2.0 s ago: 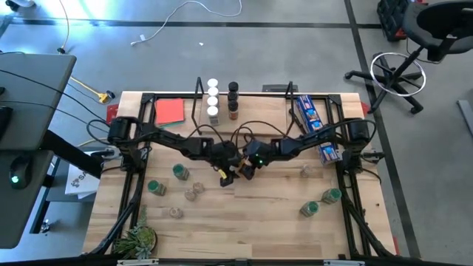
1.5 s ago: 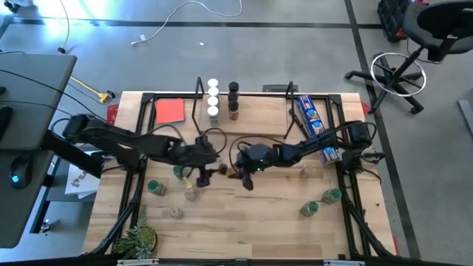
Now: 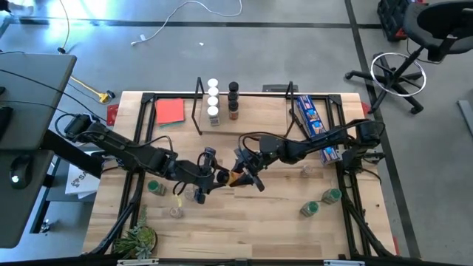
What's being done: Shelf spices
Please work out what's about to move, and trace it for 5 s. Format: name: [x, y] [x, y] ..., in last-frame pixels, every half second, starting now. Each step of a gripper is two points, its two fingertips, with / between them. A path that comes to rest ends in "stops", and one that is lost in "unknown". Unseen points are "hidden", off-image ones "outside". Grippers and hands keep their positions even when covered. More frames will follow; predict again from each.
orange spice jar with black lid: [230, 178] [230, 178] [226, 180] [228, 151] hidden hidden hidden [235, 122] stops
robot's left gripper: [229, 172]/[226, 184] [230, 172]/[228, 184] [225, 173]/[223, 185] [221, 143]/[224, 155] [228, 117]/[230, 127] [232, 115]/[234, 126] [229, 110]/[233, 122] [220, 114]/[225, 128] [211, 121]/[217, 136] [207, 124]/[212, 139] [188, 149]/[192, 164]
robot's right gripper: [230, 184]/[227, 178] [233, 188]/[227, 178] [236, 187]/[229, 177] [259, 182]/[258, 171] [264, 167]/[265, 155] [264, 167]/[265, 155] [260, 158]/[263, 146] [244, 145]/[247, 133] [232, 137]/[237, 127] [238, 136]/[243, 126] [258, 146]/[262, 133]

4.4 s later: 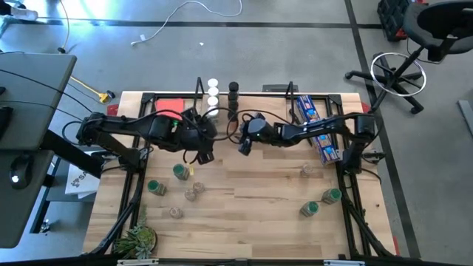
herb jar with green lid: [181, 172] [181, 172] [181, 172] hidden hidden hidden hidden [233, 188] stops
robot's left gripper: [209, 125]/[214, 139] [195, 142]/[200, 156] [167, 161]/[178, 169] [171, 166]/[183, 172] [173, 164]/[185, 170] [176, 165]/[183, 171] [207, 159]/[212, 166] [239, 153]/[239, 159] [223, 175]/[220, 181] [232, 176]/[224, 187] [231, 177]/[224, 188]
robot's right gripper: [235, 136]/[240, 126] [257, 144]/[260, 131] [257, 150]/[260, 136] [257, 149]/[259, 136] [257, 149]/[259, 136] [259, 153]/[262, 139] [265, 149]/[269, 135] [277, 150]/[281, 137] [265, 173]/[266, 159] stops

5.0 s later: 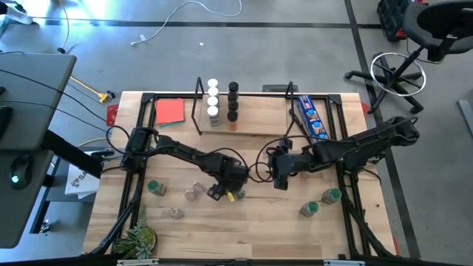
herb jar with green lid: [234, 188] [243, 172] [239, 155] [238, 156] [238, 157] [238, 157] [234, 161] [234, 163] [234, 165] [238, 158] [245, 148]
robot's left gripper: [231, 177]/[224, 188] [236, 169]/[235, 178] [238, 155]/[240, 164] [239, 156]/[241, 165] [239, 157]/[241, 167] [238, 158]/[239, 168] [233, 162]/[235, 170] [231, 164]/[233, 172] [232, 165]/[233, 174] [232, 165]/[233, 174] [221, 147]/[227, 162]
robot's right gripper: [266, 171]/[267, 157] [261, 174]/[262, 161] [245, 166]/[246, 152] [244, 159]/[245, 144] [239, 163]/[238, 148] [242, 160]/[241, 146] [243, 165]/[241, 151] [242, 163]/[240, 150] [241, 172]/[236, 158] [239, 169]/[237, 159] [253, 122]/[254, 112]

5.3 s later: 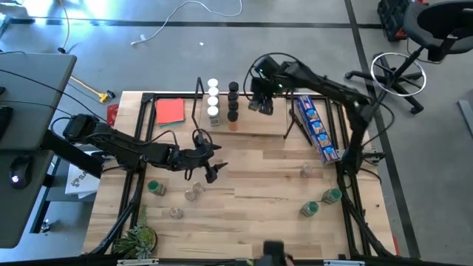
herb jar with green lid: [157, 188] [157, 188] [157, 188] [157, 188] [157, 188] hidden hidden [176, 184] [185, 182] [195, 178] [206, 175]
small clear glass shaker: [198, 188] [198, 188] [198, 188] [198, 188] [198, 188] [198, 188] [198, 188] [200, 188] [209, 189] [217, 189] [217, 189]
robot's left gripper: [222, 148]/[228, 163] [222, 147]/[228, 162] [222, 148]/[228, 164] [222, 149]/[228, 164] [213, 154]/[218, 170] [154, 180]/[169, 189] [145, 186]/[162, 190] [148, 184]/[165, 187] [160, 180]/[173, 185] [176, 176]/[184, 179] [206, 162]/[211, 166]
robot's right gripper: [256, 104]/[257, 96] [254, 99]/[253, 91] [254, 99]/[253, 90] [254, 99]/[252, 88] [256, 96]/[255, 84] [261, 131]/[259, 117] [260, 143]/[257, 129] [260, 143]/[257, 129] [249, 151]/[244, 138] [223, 161]/[222, 149] [231, 165]/[230, 153]

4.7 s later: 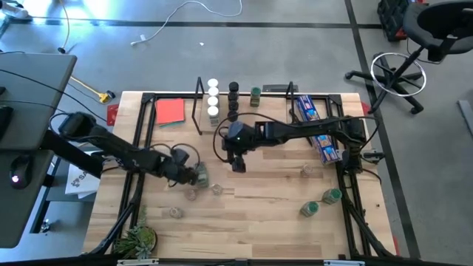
herb jar with green lid: [201, 175] [209, 175] [216, 176] [228, 172] hidden hidden hidden [241, 159] [242, 151] [243, 149] [249, 141]
robot's left gripper: [188, 169]/[195, 173] [212, 161]/[217, 165] [201, 174]/[204, 179] [210, 170]/[214, 176] [228, 157]/[230, 166] [238, 165]/[237, 177] [238, 166]/[238, 174] [244, 159]/[243, 168] [247, 151]/[247, 160] stops
robot's right gripper: [223, 162]/[223, 149] [232, 169]/[230, 157] [229, 179]/[225, 168] [231, 177]/[228, 169] [250, 156]/[244, 150] [244, 161]/[237, 156] [251, 159]/[244, 150] [263, 158]/[264, 144] [255, 147]/[255, 133] [238, 153]/[238, 139] [244, 150]/[244, 141]

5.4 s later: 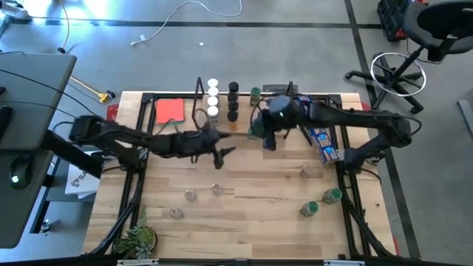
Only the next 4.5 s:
herb jar with green lid: [256, 129] [256, 123] [256, 117] [256, 112] [256, 112] [254, 111] [255, 108] stops
robot's left gripper: [232, 137]/[236, 149] [222, 134]/[227, 147] stops
robot's right gripper: [252, 134]/[253, 124] [252, 118]/[252, 110] [252, 115]/[252, 104] [259, 113]/[260, 101] [259, 122]/[265, 113] [252, 118]/[258, 110] [252, 115]/[259, 108] [252, 111]/[259, 104] [254, 111]/[260, 102] [256, 109]/[262, 101]

